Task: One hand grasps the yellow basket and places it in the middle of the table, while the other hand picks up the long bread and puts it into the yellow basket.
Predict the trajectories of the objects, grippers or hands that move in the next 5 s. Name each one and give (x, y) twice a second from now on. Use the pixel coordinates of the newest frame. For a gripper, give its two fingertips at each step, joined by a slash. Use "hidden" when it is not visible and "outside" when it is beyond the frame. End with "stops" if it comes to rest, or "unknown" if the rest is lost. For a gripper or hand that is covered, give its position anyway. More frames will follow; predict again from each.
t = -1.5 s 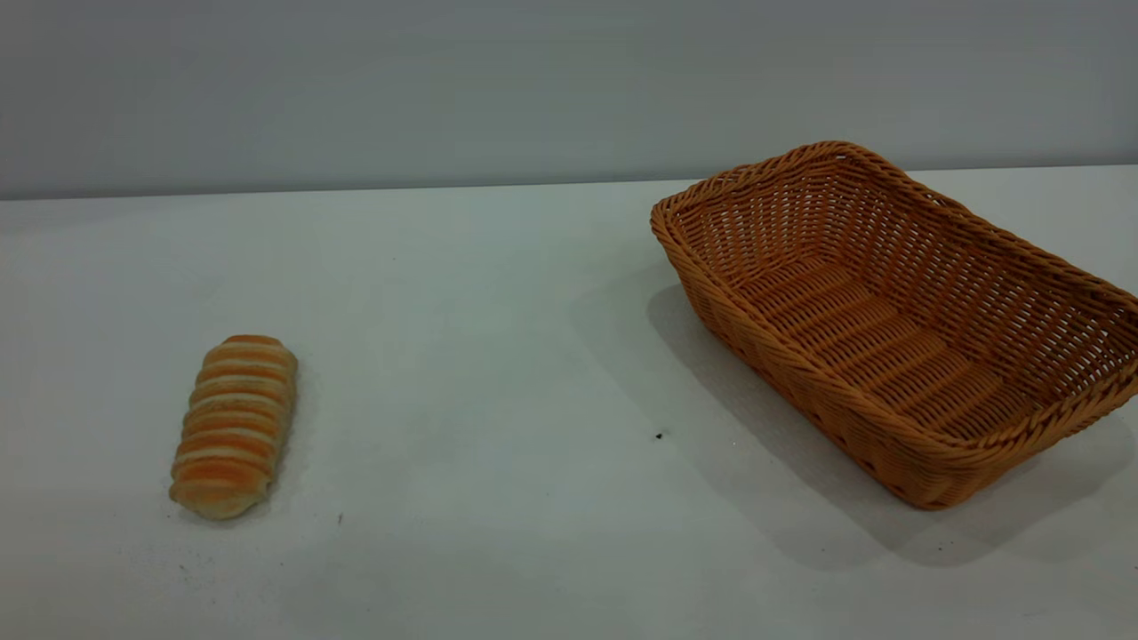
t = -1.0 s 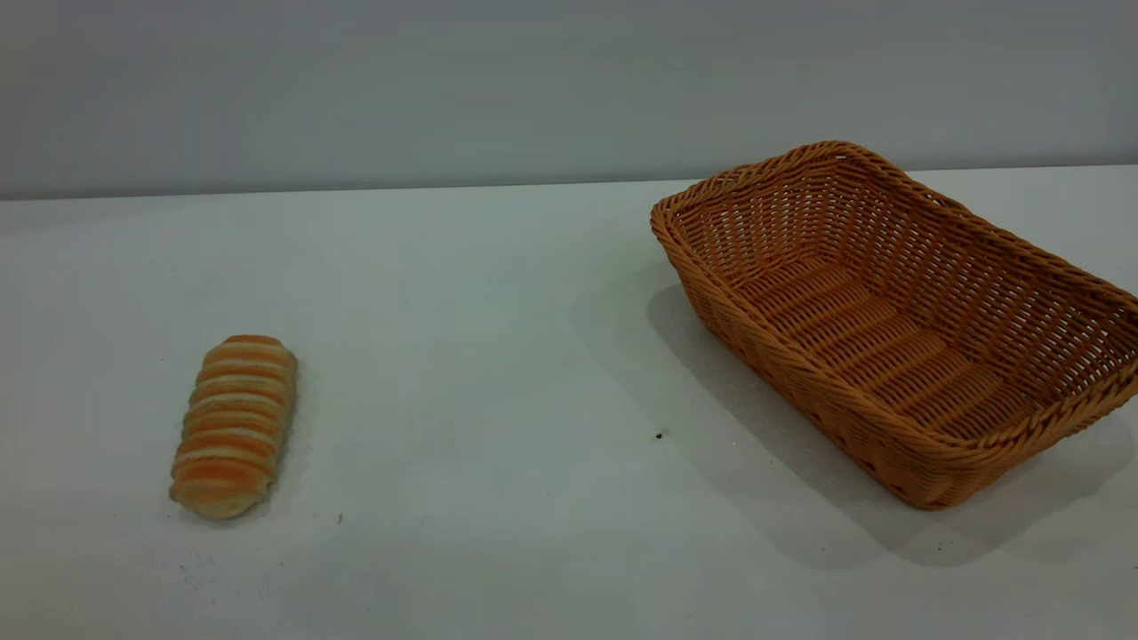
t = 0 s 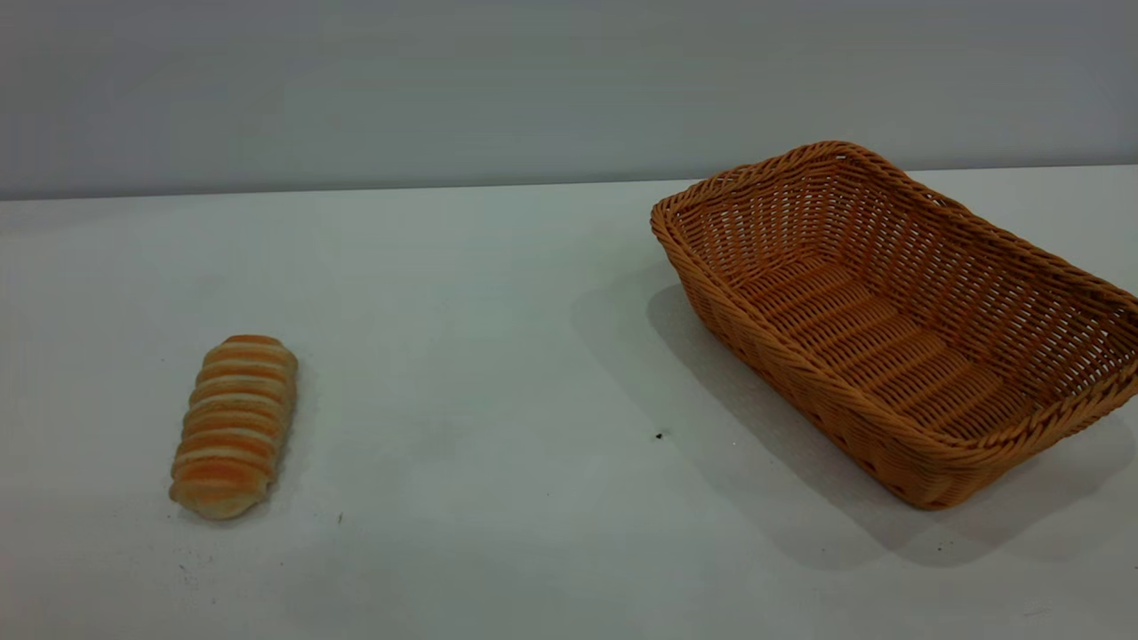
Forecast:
woven wicker basket: (909, 325) (909, 325) (909, 325) (909, 325) (909, 325) (909, 325) (909, 325) (853, 340) (755, 345) (640, 366) (594, 384)
robot's right gripper: outside outside outside outside outside (1037, 335)/outside (1014, 381)/(1108, 431) (1017, 444)/(1079, 476) (989, 403)/(1004, 409) (807, 341)/(820, 344) (784, 360)/(840, 368)

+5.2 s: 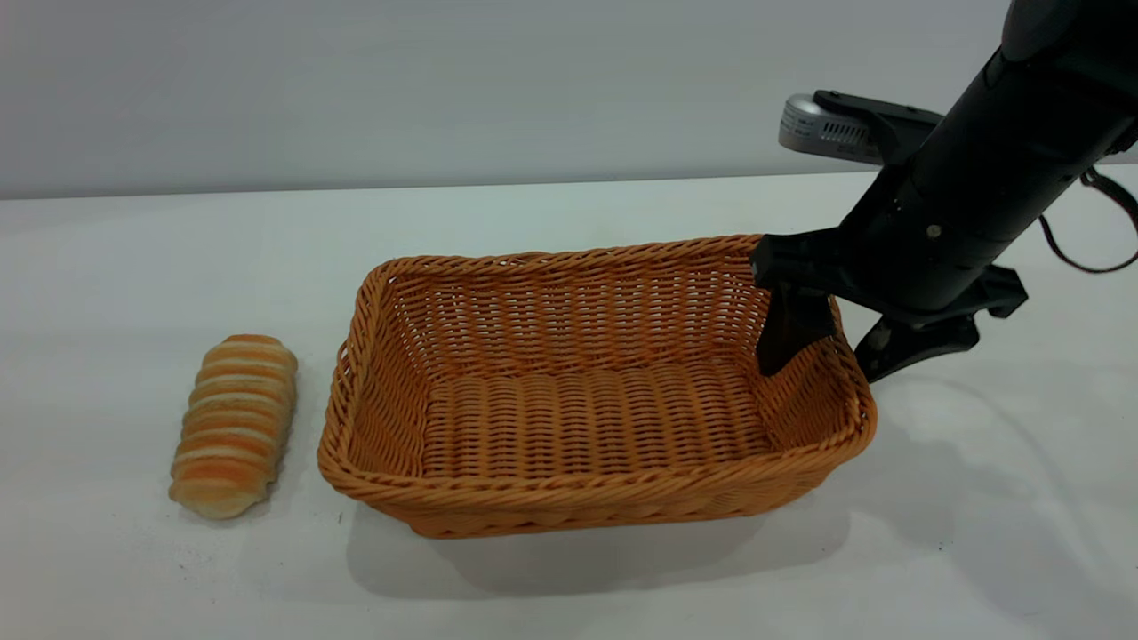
long ridged bread: (235, 425) (235, 425) (235, 425) (236, 425) (239, 426) (234, 386) (230, 211) (318, 103) (476, 245) (489, 283) (502, 321)
robot's left gripper: outside outside outside/(74, 341) (109, 382)/(190, 369) (232, 423)/(301, 414) (248, 427)/(268, 426) (185, 134)/(205, 132) (360, 74)/(380, 72) (481, 284)/(498, 286) (413, 246)/(493, 264) (182, 153)/(263, 171)
robot's right gripper: (768, 356)/(859, 364) (785, 196)/(865, 199) (799, 96)/(881, 98) (799, 106)/(879, 106) (800, 109)/(879, 106) (800, 116)/(878, 111) (801, 125)/(878, 119) (801, 126)/(877, 120) (802, 140)/(878, 133) (853, 36)/(931, 22) outside

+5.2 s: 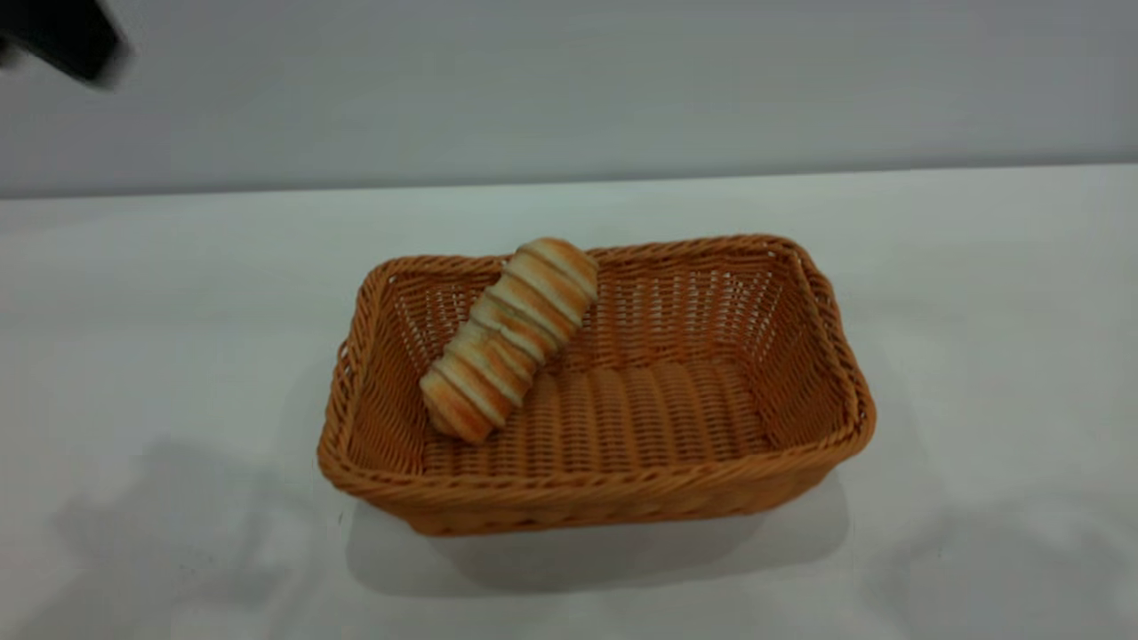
robot's left gripper: outside/(78, 39) outside outside outside outside outside outside outside outside outside outside

